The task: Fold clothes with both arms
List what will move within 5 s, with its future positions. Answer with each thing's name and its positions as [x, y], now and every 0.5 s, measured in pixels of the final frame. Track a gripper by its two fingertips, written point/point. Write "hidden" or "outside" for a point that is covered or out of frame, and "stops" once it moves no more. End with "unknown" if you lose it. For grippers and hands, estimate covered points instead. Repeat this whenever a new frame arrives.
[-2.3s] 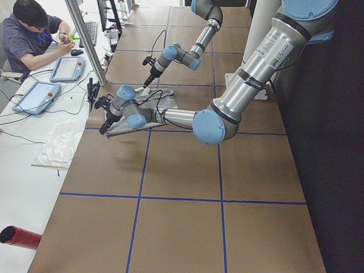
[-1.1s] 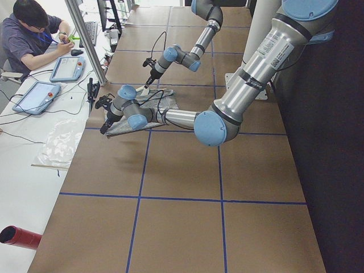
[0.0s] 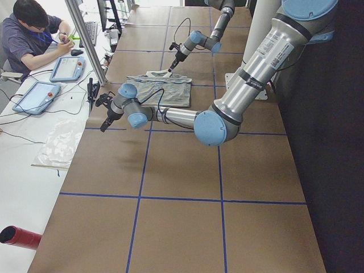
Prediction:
robot's left gripper: [103, 131]/[112, 121] [104, 130]/[112, 121] [104, 130]/[113, 120] [106, 129]/[115, 120] [108, 128]/[117, 118] stops
robot's right gripper: [169, 71]/[169, 71] [173, 69]/[173, 69] [174, 66]/[175, 61] [178, 57]/[178, 49] [184, 65]/[181, 56] [191, 74]/[186, 65] [193, 78]/[189, 72] [192, 82]/[188, 75] stops

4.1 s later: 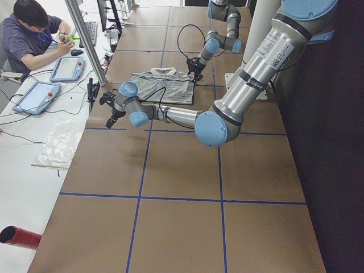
robot's right gripper: [192, 81]/[188, 75] [192, 81]/[189, 75] [193, 81]/[189, 75] [195, 82]/[191, 77] [194, 77]/[194, 77] [194, 71]/[194, 71] [196, 71]/[194, 66] [193, 72]/[188, 62] [192, 75]/[188, 65] [192, 74]/[187, 64] [188, 69]/[183, 59]

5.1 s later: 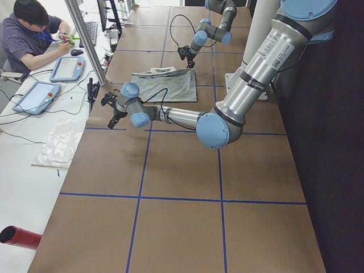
robot's right gripper: [187, 67]/[183, 57] [187, 64]/[183, 54] [182, 72]/[179, 62] [182, 74]/[179, 65] [182, 72]/[178, 62] [179, 65]/[175, 55] [178, 63]/[174, 53] [173, 70]/[170, 60] [171, 73]/[169, 63] stops

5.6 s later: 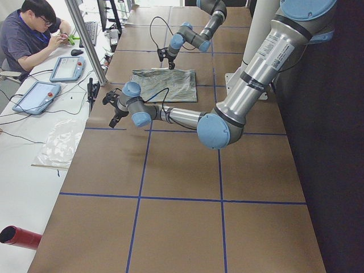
robot's left gripper: [113, 127]/[121, 117] [113, 127]/[121, 117] [119, 119]/[127, 108] [144, 102]/[149, 89] [176, 93]/[176, 81] [187, 98]/[185, 91] [191, 101]/[189, 95] [193, 102]/[191, 96] stops
robot's right gripper: [170, 68]/[167, 57] [167, 65]/[164, 54] [164, 66]/[162, 56] [171, 56]/[172, 50] [175, 54]/[178, 52] stops

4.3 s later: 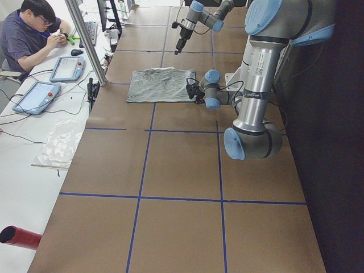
robot's right gripper: [176, 54]/[179, 53] [176, 54]/[179, 53] [176, 55]/[179, 53] [176, 55]/[179, 53] [176, 55]/[179, 53] [177, 55]/[180, 54] [183, 63]/[187, 61] [192, 71]/[196, 69] [188, 75]/[193, 72] stops

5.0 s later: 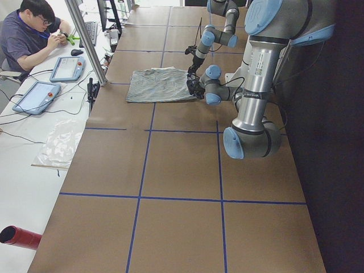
striped polo shirt: [163, 86] [163, 86] [163, 86] [164, 86] [171, 84] [174, 83] [172, 85] [170, 87] stops
robot's left gripper: [195, 95]/[195, 95] [195, 95]/[195, 95] [195, 95]/[195, 95] [195, 95]/[195, 95] [200, 81]/[200, 81] [206, 70]/[206, 70] [192, 71]/[192, 71] [174, 78]/[174, 78] [163, 88]/[163, 88] [160, 95]/[160, 94] [160, 95]/[160, 94]
robot's right gripper: [189, 76]/[194, 73] [189, 77]/[194, 73] [189, 77]/[193, 74] [191, 76]/[191, 75] [193, 67]/[194, 66] [199, 57]/[199, 57] [186, 60]/[186, 60] [168, 67]/[168, 67] [163, 72]/[163, 72] [162, 75]/[162, 74] [161, 75]/[162, 75]

